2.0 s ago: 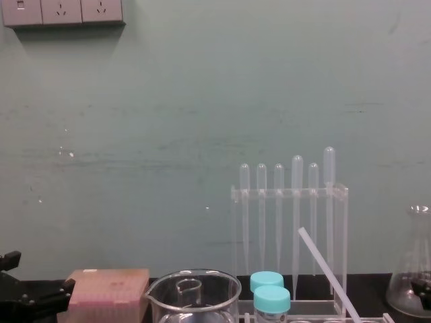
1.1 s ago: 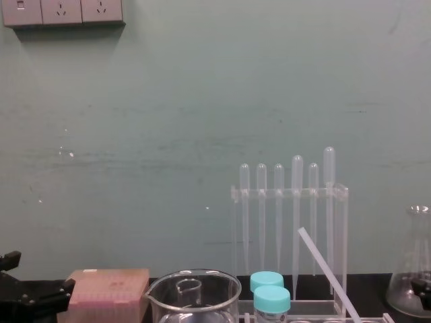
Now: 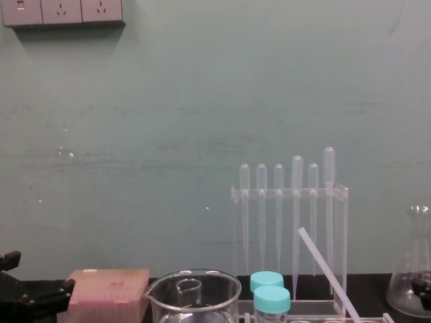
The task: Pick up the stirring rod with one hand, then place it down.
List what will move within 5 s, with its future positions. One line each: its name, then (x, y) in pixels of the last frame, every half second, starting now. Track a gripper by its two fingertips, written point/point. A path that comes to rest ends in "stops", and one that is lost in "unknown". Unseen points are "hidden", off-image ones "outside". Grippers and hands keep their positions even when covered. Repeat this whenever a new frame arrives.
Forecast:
white translucent stirring rod: (353, 313) (353, 313) (353, 313) (353, 313) (353, 313) (353, 313) (353, 313) (353, 312) (352, 255) (354, 179) (362, 197)
right black gripper: (414, 286)/(430, 254) (414, 286)/(430, 254) (403, 232)/(430, 199) (326, 228)/(372, 189) (294, 275)/(337, 249) (293, 281)/(327, 260) (302, 275)/(321, 262) (311, 271)/(319, 266) (317, 206)/(323, 202) (330, 132)/(337, 127) (338, 149)/(344, 143)

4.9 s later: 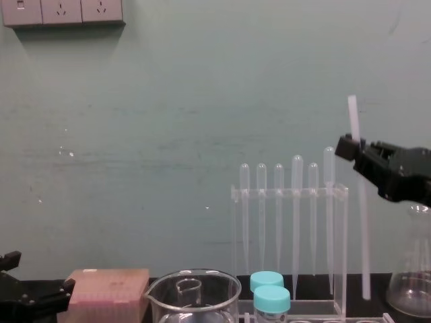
white translucent stirring rod: (362, 197) (362, 197) (362, 197) (362, 197) (362, 197) (362, 197) (362, 197) (362, 199) (365, 211) (368, 234) (364, 270)
right black gripper: (338, 149)/(344, 143) (338, 149)/(344, 144) (337, 149)/(344, 144) (337, 149)/(344, 144) (337, 149)/(344, 144) (337, 149)/(344, 143) (337, 149)/(344, 143) (337, 150)/(344, 145) (337, 161)/(344, 156) (337, 185)/(345, 179) (331, 220)/(338, 215)

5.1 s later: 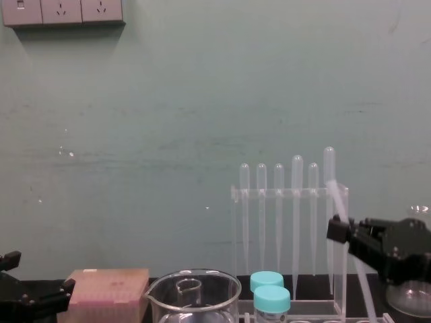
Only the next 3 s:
white translucent stirring rod: (362, 280) (362, 303) (359, 306) (354, 312) stops
right black gripper: (329, 230)/(336, 225) (327, 255)/(335, 248) (324, 258)/(334, 248) (316, 263)/(337, 242) (308, 216)/(339, 187) (348, 232)/(380, 201) (399, 266)/(430, 236)

